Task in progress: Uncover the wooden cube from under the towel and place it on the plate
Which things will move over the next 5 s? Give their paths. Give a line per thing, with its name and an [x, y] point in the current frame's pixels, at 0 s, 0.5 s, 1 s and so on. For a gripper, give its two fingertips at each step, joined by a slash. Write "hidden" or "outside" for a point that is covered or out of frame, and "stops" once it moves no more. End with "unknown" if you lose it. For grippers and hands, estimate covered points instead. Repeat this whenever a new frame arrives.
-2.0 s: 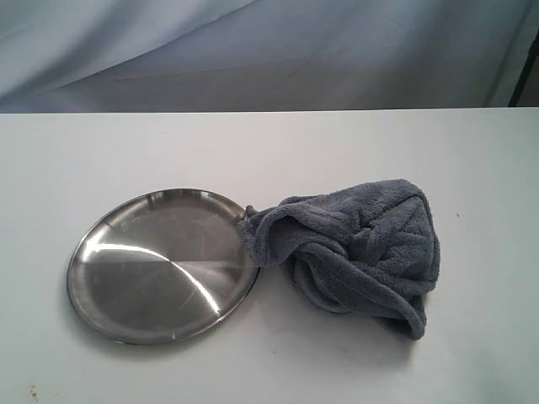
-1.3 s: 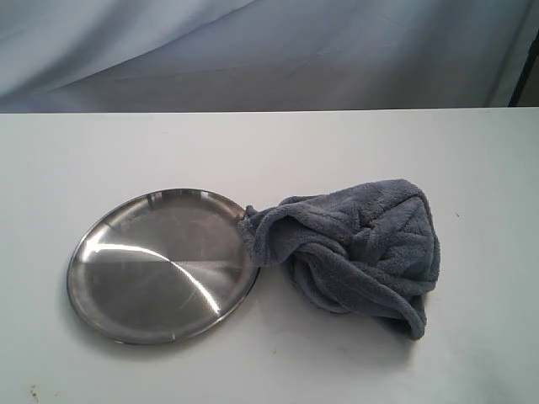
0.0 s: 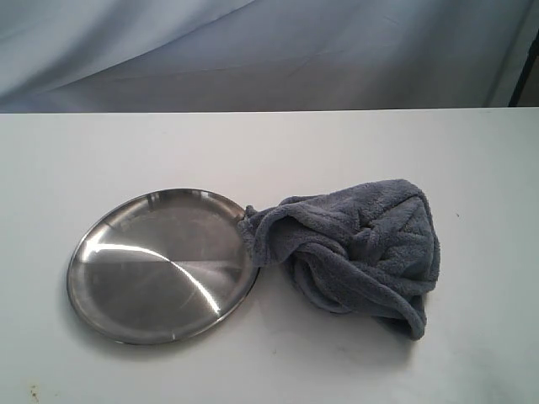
robot's left gripper: outside outside outside outside [67, 36]/[67, 36] [242, 143]/[242, 143] [287, 165]/[288, 166] [295, 172]/[296, 173] [297, 172]/[297, 172] [279, 222]/[279, 222] [258, 238]/[258, 239]

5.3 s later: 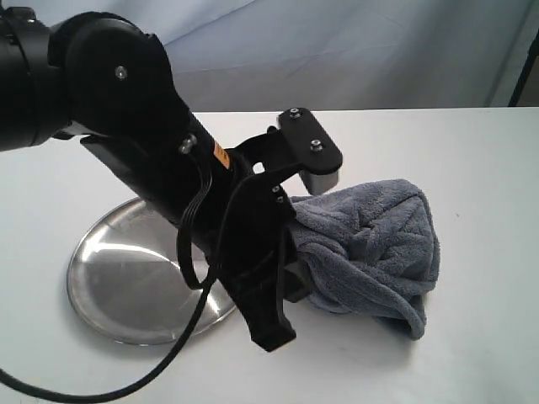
robot's left gripper: [298, 292]/[298, 293] [342, 156]/[342, 157] [240, 183]/[241, 184] [343, 267]/[344, 267] [347, 179]/[348, 179] [344, 173]/[344, 174] [349, 197]/[349, 198] [340, 179]/[374, 220] [335, 186]/[394, 242] [370, 187]/[435, 255] [405, 187]/[473, 245]

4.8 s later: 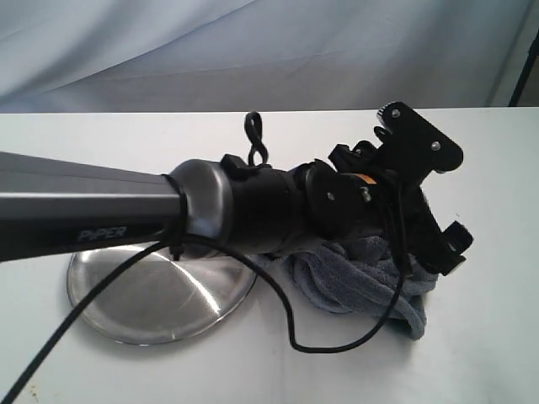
grey-blue towel: [355, 248] [355, 248] [358, 250] [364, 250] [372, 243] [380, 238] [394, 199] [396, 160] [389, 156] [394, 148] [383, 122]
robot's left gripper: [400, 177]/[469, 239] [395, 189]/[461, 243] [414, 204]/[437, 222] [420, 204]/[422, 206] [440, 162]/[442, 163] [466, 116]/[467, 117] [471, 44]/[473, 46] outside outside outside outside

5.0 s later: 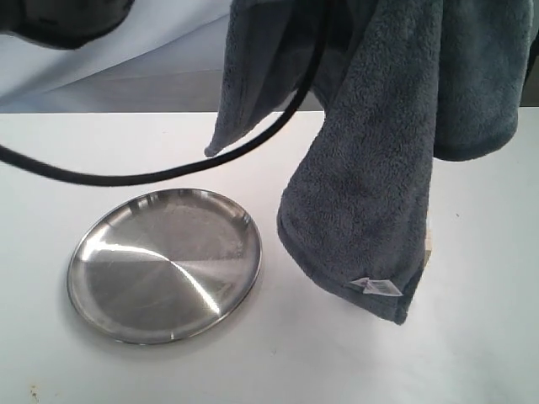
grey-blue towel: [383, 122] [383, 156] [373, 247] [366, 291] [360, 324] [355, 357] [354, 364] stops
robot's left gripper: outside outside outside [518, 235]/[520, 239] [451, 363]/[452, 366] [413, 399]/[414, 402] [413, 397]/[415, 400] [393, 363]/outside [438, 351]/outside [427, 262]/[495, 374] [373, 147]/[453, 218]

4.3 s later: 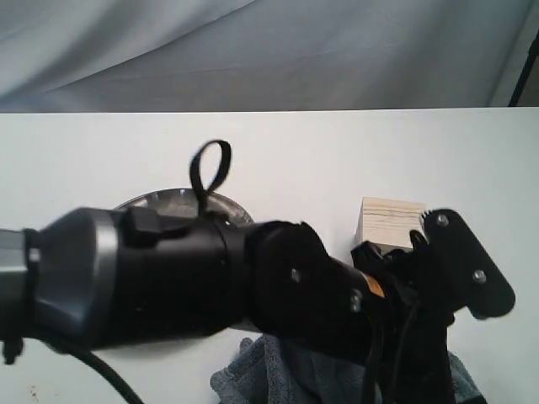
robot's left gripper: [440, 318]/outside [386, 175]/[461, 259] [368, 148]/[428, 190] [398, 153]/[399, 153] [418, 168]/[419, 168] [447, 220]/[447, 220] [369, 216]/[369, 216] [386, 179]/[390, 190] [394, 136]/[437, 194] [379, 157]/[397, 226] [385, 197]/[386, 270]

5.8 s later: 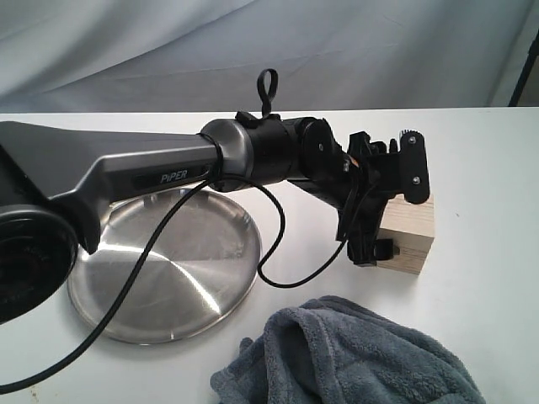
wooden cube: [398, 231] [404, 235] [410, 239] [412, 240] [414, 236] [410, 217] [383, 220] [338, 191] [279, 186] [216, 203] [179, 213]
robot's left gripper: [393, 183]/[399, 255] [392, 196]/[397, 268] [401, 202]/[412, 272] [402, 209]/[413, 269] [404, 205]/[418, 264] [414, 170]/[435, 230] [395, 197]/[415, 253] [337, 144]/[358, 190] [259, 115]/[281, 155] [191, 145]/[218, 183] [167, 170]/[200, 206]

